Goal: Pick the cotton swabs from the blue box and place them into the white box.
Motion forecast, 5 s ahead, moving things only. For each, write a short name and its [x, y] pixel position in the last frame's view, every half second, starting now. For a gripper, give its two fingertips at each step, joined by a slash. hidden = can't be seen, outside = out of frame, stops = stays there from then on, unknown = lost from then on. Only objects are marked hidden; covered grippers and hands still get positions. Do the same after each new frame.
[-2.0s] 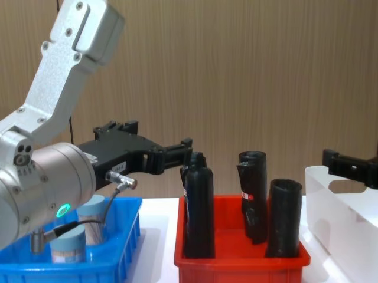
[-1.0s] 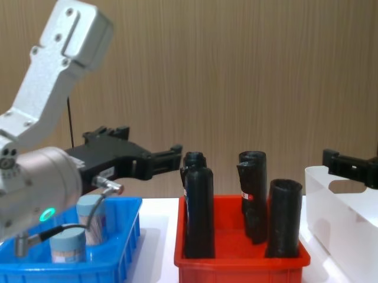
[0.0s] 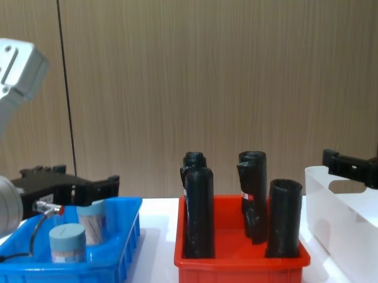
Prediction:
clear jar with blue lid: [68, 251] [68, 251] [68, 251] [68, 251] [69, 251] [73, 245] [84, 218] [109, 183] [141, 159] [172, 154] [206, 156]
left gripper: [61, 172]/[115, 185] [60, 190]/[108, 200] [58, 208]/[101, 215] [59, 224]/[96, 229] [66, 229]/[96, 234] [72, 225]/[94, 229] [79, 196]/[104, 203] [104, 158]/[129, 166] [133, 132]/[159, 141] [164, 125]/[190, 134] [198, 124]/[223, 131]

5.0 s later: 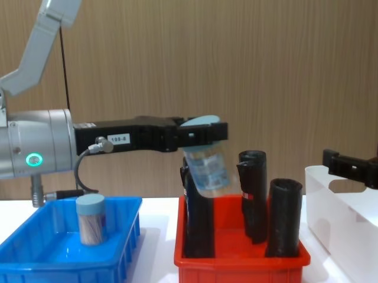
clear jar with blue lid: [206, 156] [228, 165] [239, 170] [241, 171] [243, 173] [244, 173] [244, 173] [244, 173] [242, 174] [236, 175] [231, 176]
left gripper: [198, 124]/[223, 131] [217, 131]/[242, 137] [226, 135]/[251, 141] [229, 136]/[253, 142] [231, 137]/[255, 144] [232, 137]/[256, 144] stops
right gripper: [327, 158]/[377, 146] [327, 158]/[377, 146] [322, 162]/[371, 149] [314, 168]/[359, 154] [306, 174]/[347, 158] [289, 182]/[325, 163] [266, 188]/[297, 166] [241, 190]/[269, 167] [226, 192]/[252, 168] [220, 192]/[243, 169] [214, 192]/[234, 171]

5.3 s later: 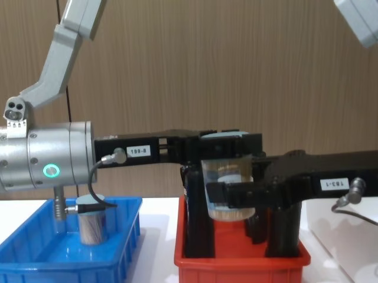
clear jar with blue lid: [227, 176] [232, 174] [269, 170] [311, 163] [352, 154] [375, 158] hidden hidden hidden hidden hidden
left gripper: [235, 137]/[258, 143] [231, 137]/[259, 146] [231, 137]/[259, 146] [230, 137]/[259, 146] [230, 137]/[259, 146] [230, 137]/[259, 146] [230, 137]/[259, 146] [230, 138]/[259, 146] [221, 145]/[255, 157] [209, 150]/[248, 167] [193, 150]/[236, 168]
right gripper: [210, 192]/[229, 172] [215, 189]/[233, 170] [253, 183]/[269, 166] [294, 175]/[312, 160] [335, 164]/[354, 153] [364, 166]/[376, 156] [372, 173]/[377, 162] [371, 173]/[377, 160] [357, 174]/[377, 161] [340, 173]/[377, 160] [329, 164]/[377, 152]

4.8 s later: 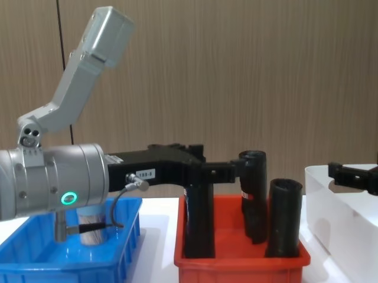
black garbage bag roll: [283, 228] [283, 228] [283, 228] [283, 228] [283, 228] [283, 228] [283, 228] [283, 228] [283, 228] [281, 228] [284, 198]
left gripper: [200, 152]/[242, 168] [181, 147]/[227, 166] [160, 140]/[210, 160] [143, 132]/[197, 154] [136, 128]/[190, 150] stops
right gripper: [332, 170]/[377, 157] [327, 160]/[377, 148] [327, 158]/[377, 146] [326, 159]/[377, 147] [325, 160]/[377, 149] [313, 177]/[360, 165] [299, 198]/[338, 183] [282, 208]/[316, 193] [262, 202]/[296, 189] [262, 197]/[282, 187] [269, 162]/[289, 154]

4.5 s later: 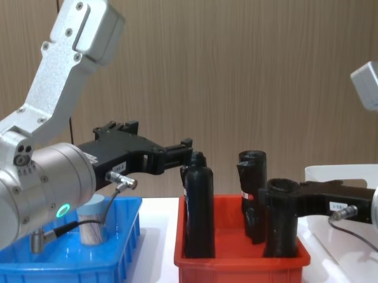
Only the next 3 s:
black garbage bag roll: [281, 228] [284, 198] [286, 168] [310, 165] [340, 170] [369, 174] [377, 212]
right gripper: [262, 197]/[282, 187] [269, 162]/[289, 154] [275, 127]/[295, 121] [299, 121]/[318, 116] [326, 123]/[345, 119] [354, 124]/[373, 122] [356, 130]/[377, 125]

